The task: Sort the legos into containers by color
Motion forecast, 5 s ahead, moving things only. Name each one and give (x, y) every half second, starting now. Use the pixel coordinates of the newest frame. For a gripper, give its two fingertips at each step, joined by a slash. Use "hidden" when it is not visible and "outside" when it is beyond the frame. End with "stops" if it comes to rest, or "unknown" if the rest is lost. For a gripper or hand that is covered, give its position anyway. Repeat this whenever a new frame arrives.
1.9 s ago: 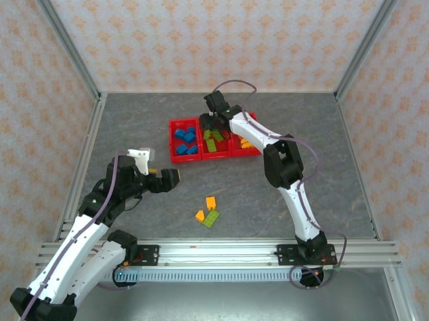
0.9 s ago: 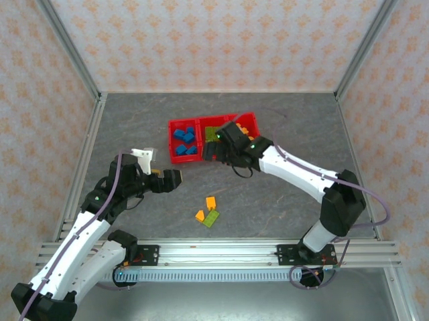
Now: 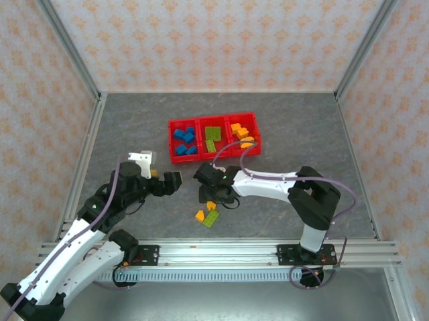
yellow rectangular lego: (210, 203) hidden hidden hidden hidden hidden (235, 136) stops
robot's left gripper: (157, 172)/(179, 173) (154, 171)/(177, 171) (156, 172)/(179, 173) (162, 174)/(183, 176) (160, 173)/(182, 175) (159, 173)/(181, 175) (159, 173)/(181, 175) (159, 173)/(181, 175) (159, 172)/(181, 175) (152, 175)/(174, 176) (141, 191)/(164, 190)
robot's right gripper: (205, 197)/(222, 197) (210, 201)/(218, 201) (210, 181)/(217, 181) (234, 134)/(241, 133) (237, 130)/(242, 129) (233, 128)/(240, 127) (231, 127)/(243, 126) (230, 120)/(252, 120) (224, 156)/(247, 150) (225, 203)/(233, 177) (218, 213)/(214, 191)

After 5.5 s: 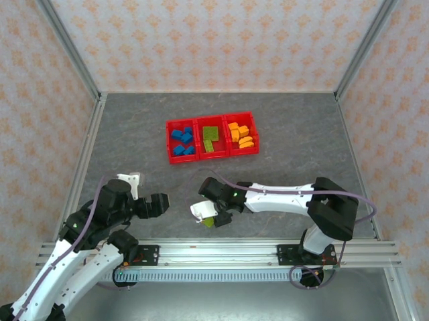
green lego brick: (211, 218) (211, 219) (211, 221) (212, 225) (212, 226) (212, 227) (212, 227) (206, 213) (185, 151) (199, 124) hidden
robot's left gripper: (145, 199)/(167, 198) (146, 201)/(168, 199) (148, 200)/(169, 198) (149, 200)/(170, 198) (147, 200)/(168, 197) (143, 197)/(164, 193) (139, 195)/(160, 189) (136, 191)/(151, 178) (134, 181)/(151, 169) (132, 178)/(151, 168) (141, 177)/(162, 170)
robot's right gripper: (216, 218)/(209, 198) (216, 220)/(208, 201) (216, 223)/(208, 204) (216, 228)/(209, 208) (218, 233)/(212, 215) (218, 233)/(213, 218) (217, 231)/(214, 222) (212, 222)/(211, 215) (187, 162)/(190, 156) (198, 124)/(204, 122) (203, 131)/(211, 129)

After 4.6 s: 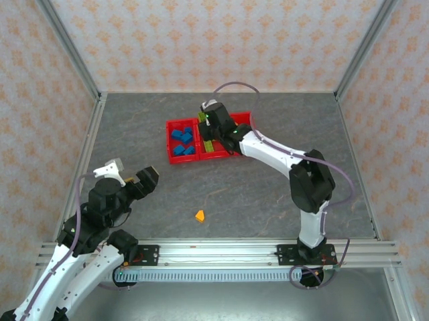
green lego brick: (203, 120) hidden hidden (209, 133) stops
yellow sloped lego: (200, 216) (200, 216) (200, 216) (200, 216) (200, 216) (200, 216) (200, 216) (200, 216) (198, 217) (203, 212) (219, 197)
robot's left gripper: (133, 178)/(153, 169) (141, 176)/(163, 170) (152, 191)/(171, 183) (164, 204)/(185, 197) (176, 214)/(199, 211) (180, 221)/(200, 218) (191, 213)/(210, 209) (189, 215)/(207, 212) (192, 216)/(204, 215) (193, 216)/(200, 216) (213, 196)/(220, 196)
robot's right gripper: (202, 127)/(208, 125) (203, 132)/(213, 129) (211, 125)/(228, 124) (228, 129)/(252, 131) (249, 145)/(274, 147) (252, 154)/(276, 155) (253, 158)/(278, 157) (253, 159)/(278, 158) (252, 161)/(276, 159) (249, 157)/(273, 156) (263, 148)/(289, 152)

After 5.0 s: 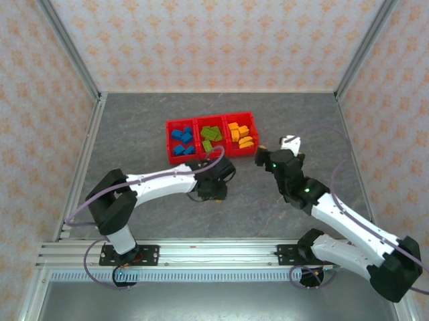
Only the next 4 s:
yellow sloped lego: (219, 197) (229, 175) (239, 152) (245, 138) stops
robot's left gripper: (214, 195)/(221, 195) (237, 125)/(243, 124) (235, 123)/(250, 123) (213, 81)/(238, 80) (127, 90)/(159, 87) (117, 138)/(146, 134) (111, 161)/(137, 153) (114, 158)/(137, 150) (118, 150)/(142, 144)
robot's right gripper: (264, 147)/(290, 151) (287, 140)/(313, 149) (295, 149)/(321, 158) (288, 151)/(316, 157) (281, 143)/(309, 145) (297, 156)/(319, 164) (293, 146)/(315, 153) stops

